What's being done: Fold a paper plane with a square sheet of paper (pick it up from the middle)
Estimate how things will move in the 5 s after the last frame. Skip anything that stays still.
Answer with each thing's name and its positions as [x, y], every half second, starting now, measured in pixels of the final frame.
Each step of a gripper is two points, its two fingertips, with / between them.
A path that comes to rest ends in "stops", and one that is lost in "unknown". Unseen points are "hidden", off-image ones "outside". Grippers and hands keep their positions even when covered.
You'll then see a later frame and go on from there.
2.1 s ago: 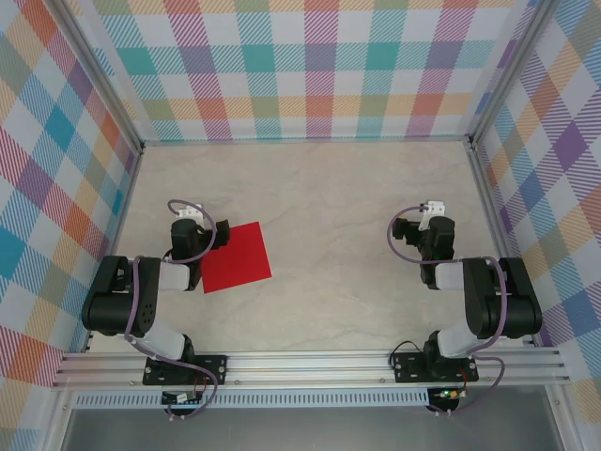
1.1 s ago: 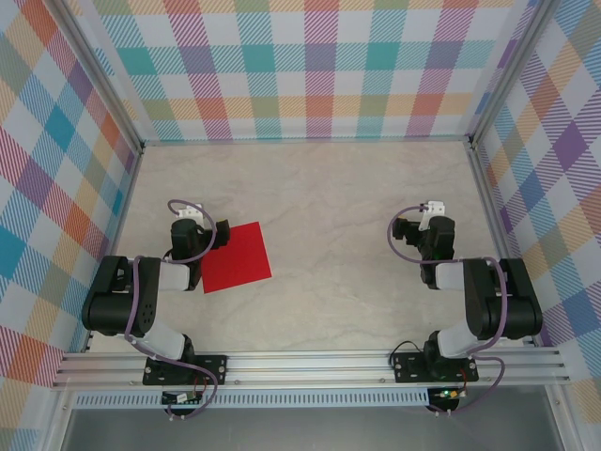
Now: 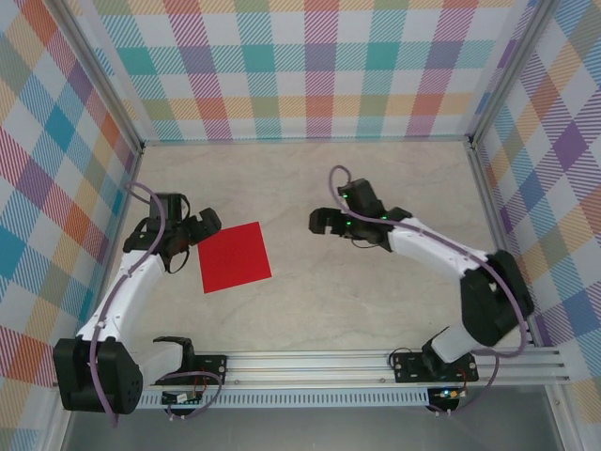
red square paper sheet: [233, 256] [245, 261] [257, 266] [278, 272] [305, 278] [305, 278] [305, 278] [305, 278] [306, 277] [308, 276] [293, 267]
robot's left gripper: [183, 237]/[213, 221] [165, 241]/[196, 222] [159, 243]/[190, 222] [160, 243]/[191, 222] [171, 246]/[201, 227] [177, 247]/[207, 229] [177, 247]/[207, 229] [177, 247]/[207, 229] [177, 247]/[206, 229] [179, 248]/[207, 230] [205, 254]/[227, 238]
robot's right gripper: [314, 223]/[344, 226] [251, 251]/[281, 240] [256, 262]/[284, 247] [314, 274]/[343, 263] [312, 274]/[343, 266] [303, 281]/[334, 273] [290, 278]/[320, 267] [292, 284]/[322, 271] [295, 283]/[322, 272] [305, 277]/[321, 272] [294, 265]/[300, 265]

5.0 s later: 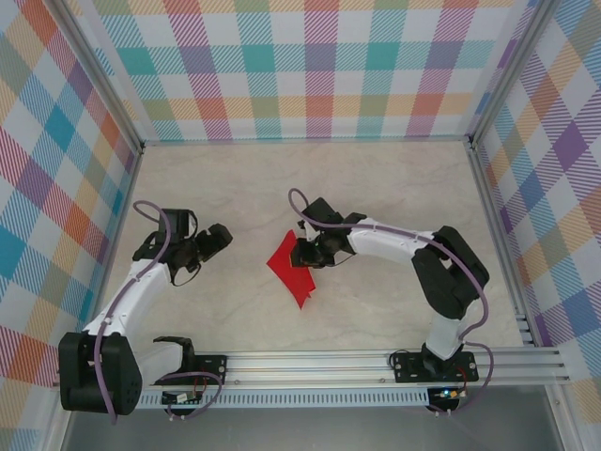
red square paper sheet: [293, 267] [299, 261] [310, 266] [316, 265] [318, 263] [319, 262] stops
robot's left gripper: [206, 254]/[227, 238] [246, 258]/[265, 245] [248, 259]/[268, 247] [252, 262]/[272, 250] [269, 260]/[286, 251] [292, 258]/[306, 248] [304, 261]/[312, 254] [313, 257]/[314, 257] [321, 251]/[321, 251] stops
robot's right gripper: [294, 265]/[300, 265] [300, 258]/[307, 260] [314, 261]/[334, 263] [321, 259]/[338, 261] [329, 257]/[346, 261] [327, 257]/[345, 263] [328, 253]/[345, 260] [331, 255]/[347, 262] [342, 242]/[360, 253] [341, 244]/[358, 256] [340, 249]/[358, 259]

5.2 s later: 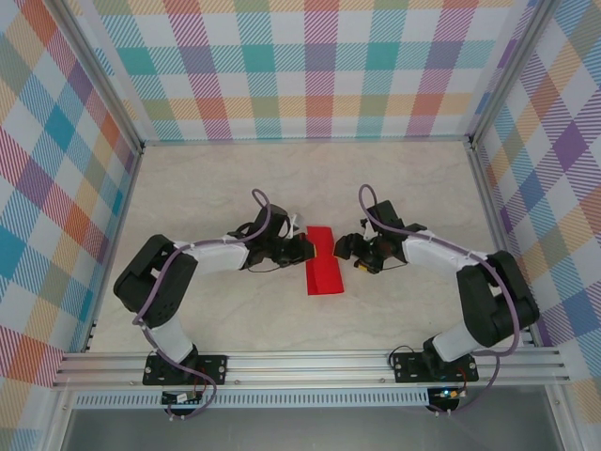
robot's left gripper: [316, 255]/[316, 255] [310, 261]/[310, 261] [305, 261]/[309, 260] [293, 253]/[302, 251] [293, 254]/[302, 251] [296, 252]/[303, 250] [299, 255]/[306, 253] [305, 257]/[310, 255] [308, 260]/[311, 259] [308, 260]/[312, 258] [308, 254]/[312, 252]
robot's right gripper: [336, 255]/[354, 264] [321, 257]/[338, 262] [324, 265]/[337, 268] stops

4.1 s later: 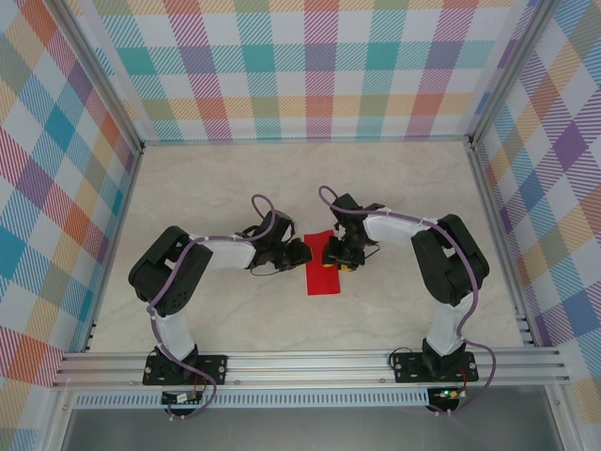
robot's right gripper: [327, 266]/[339, 269] [327, 267]/[339, 270] [328, 268]/[340, 270] [327, 268]/[339, 270] [331, 251]/[348, 254] [321, 254]/[325, 255] [321, 261]/[324, 261] [329, 262]/[332, 263] [338, 254]/[342, 255] [324, 253]/[326, 254] [337, 250]/[339, 251]

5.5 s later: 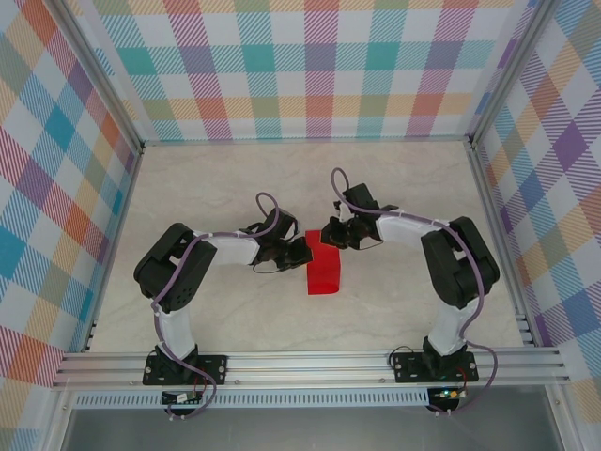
robot's left gripper: [310, 262]/[311, 262] [310, 262]/[310, 262] [310, 262]/[310, 262] [310, 262]/[310, 262] [310, 262]/[310, 262] [310, 262]/[310, 262] [310, 262]/[310, 262] [310, 262]/[310, 262] [310, 262]/[310, 262] [310, 262]/[310, 262] [298, 258]/[304, 256]
robot's right gripper: [322, 241]/[323, 242] [333, 238]/[335, 239] [328, 232]/[329, 233] [330, 235]/[332, 236] [333, 235]/[335, 236] [331, 277]/[332, 278] [334, 286]/[336, 287] [330, 272]/[332, 273] [324, 279]/[326, 279] [335, 294]/[337, 294] [331, 288]/[333, 289]

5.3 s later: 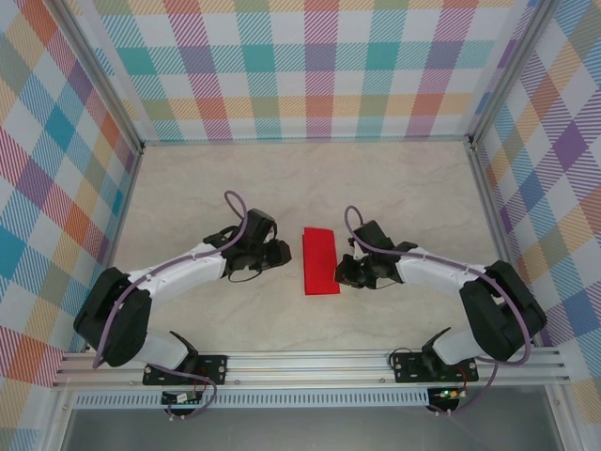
red square paper sheet: [320, 262] [311, 258] [301, 254] [294, 251] [295, 253] [301, 259] [305, 261] stops
robot's left gripper: [278, 258]/[288, 256] [264, 271]/[274, 267] [263, 273]/[272, 269] [268, 270]/[276, 266] [273, 270]/[280, 267] [286, 277]/[292, 274] [305, 278]/[307, 277] stops
robot's right gripper: [336, 280]/[338, 280] [321, 288]/[324, 288] [295, 273]/[297, 274] [294, 239]/[296, 239] [301, 245]/[304, 245] [317, 263]/[319, 263] [318, 264]/[319, 264] [316, 266]/[316, 266] [316, 267]/[317, 268] [321, 264]/[321, 264] [338, 250]/[338, 250]

